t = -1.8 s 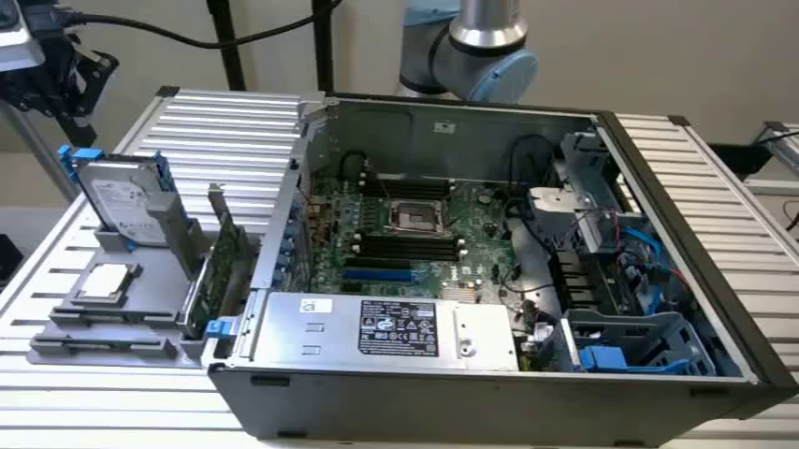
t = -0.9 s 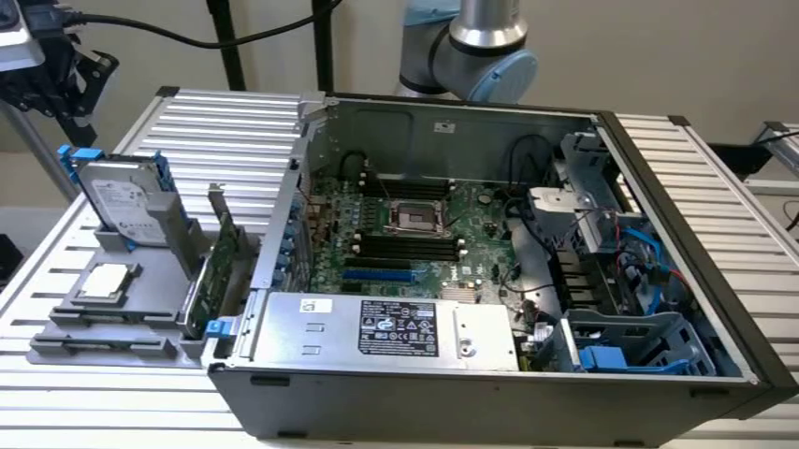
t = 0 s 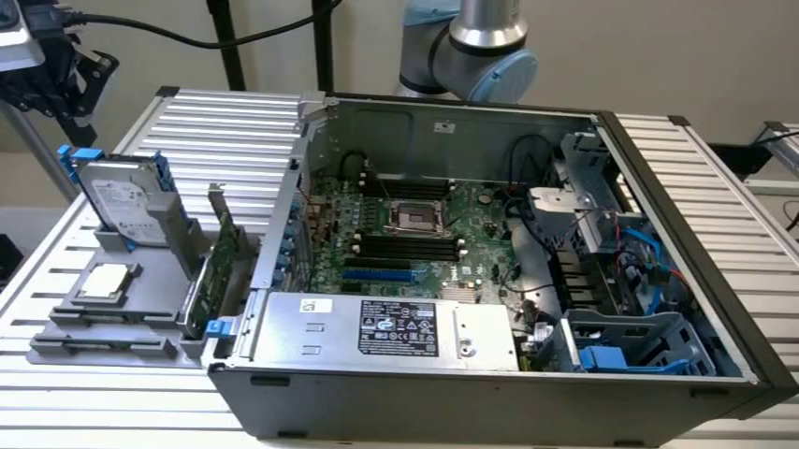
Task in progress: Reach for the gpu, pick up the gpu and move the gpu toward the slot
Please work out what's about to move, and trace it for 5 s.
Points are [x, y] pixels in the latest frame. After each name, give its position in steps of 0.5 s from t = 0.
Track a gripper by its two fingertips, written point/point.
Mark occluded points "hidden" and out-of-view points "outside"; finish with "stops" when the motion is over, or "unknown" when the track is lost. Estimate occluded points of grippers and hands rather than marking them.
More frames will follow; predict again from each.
gripper: [87, 145]/[87, 145] [91, 149]/[91, 149] [100, 159]/[100, 159] [109, 171]/[109, 171] [119, 183]/[118, 183] [131, 195]/[131, 195] [151, 206]/[151, 206] [176, 216]/[175, 216] [184, 218]/[183, 218] stops

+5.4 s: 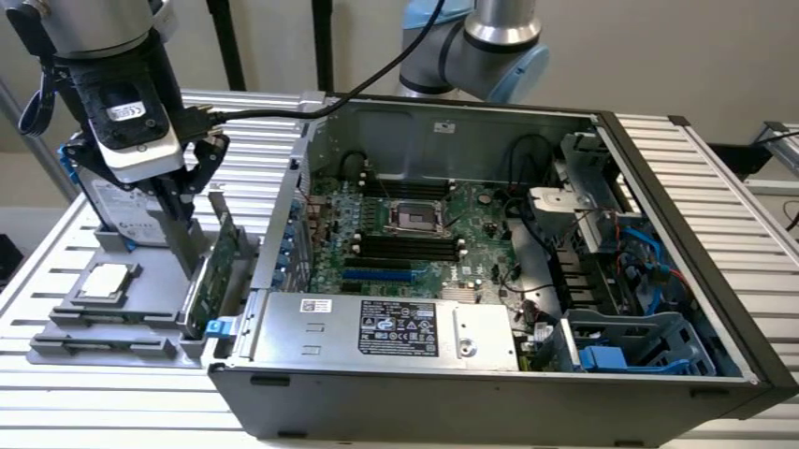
gripper: [185, 218]/[182, 218] [195, 218]/[172, 218] [200, 221]/[166, 220] [197, 227]/[164, 226] [198, 233]/[165, 232] [201, 239]/[169, 238] [204, 245]/[173, 244] [207, 251]/[176, 250] [209, 257]/[179, 256] [211, 262]/[182, 261] [214, 267]/[185, 266]

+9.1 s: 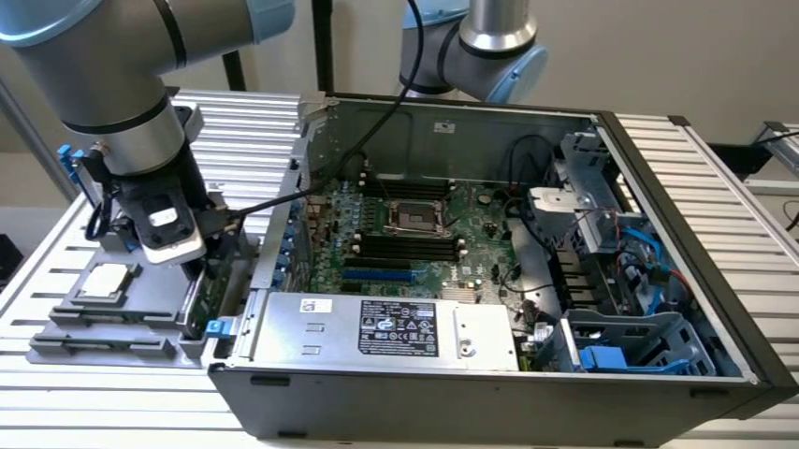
green graphics card: [211, 274] [208, 271] [206, 267] [203, 264] [200, 257] [194, 245] [188, 233] [185, 219] [194, 206] [206, 194] [228, 183]
gripper: [214, 275]/[200, 275] [214, 275]/[200, 275] [212, 272]/[198, 272] [209, 264]/[194, 264] [203, 252]/[188, 251] [198, 238]/[182, 238] [192, 224]/[176, 223] [191, 208]/[174, 208] [197, 192]/[179, 191] [213, 174]/[194, 173] [234, 156]/[214, 155]

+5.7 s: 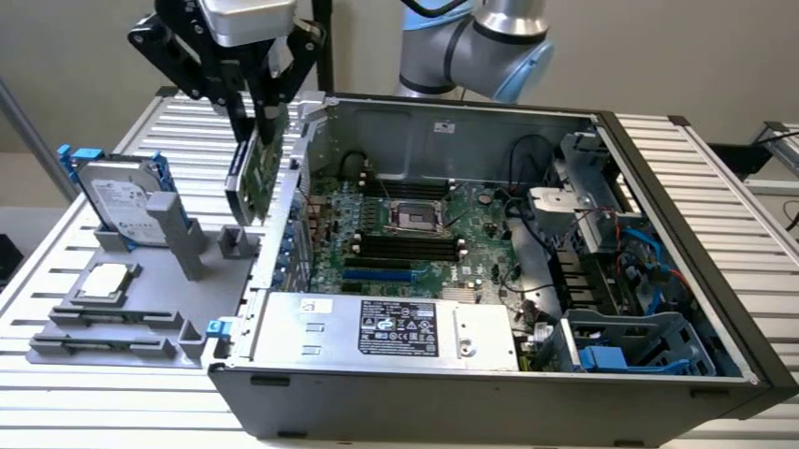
green graphics card: [257, 168] [281, 168] [305, 167] [328, 168] [351, 170] [374, 171] [397, 173] [416, 175] [430, 176] [443, 176] [452, 177]
gripper: [268, 142]/[249, 141] [295, 138]/[275, 137] [320, 139]/[301, 138] [345, 140]/[326, 139] [367, 142]/[348, 141] [389, 146]/[370, 144] [409, 149]/[390, 148] [426, 152]/[408, 151] [440, 154]/[423, 152] [455, 156]/[438, 154] [461, 157]/[444, 155]

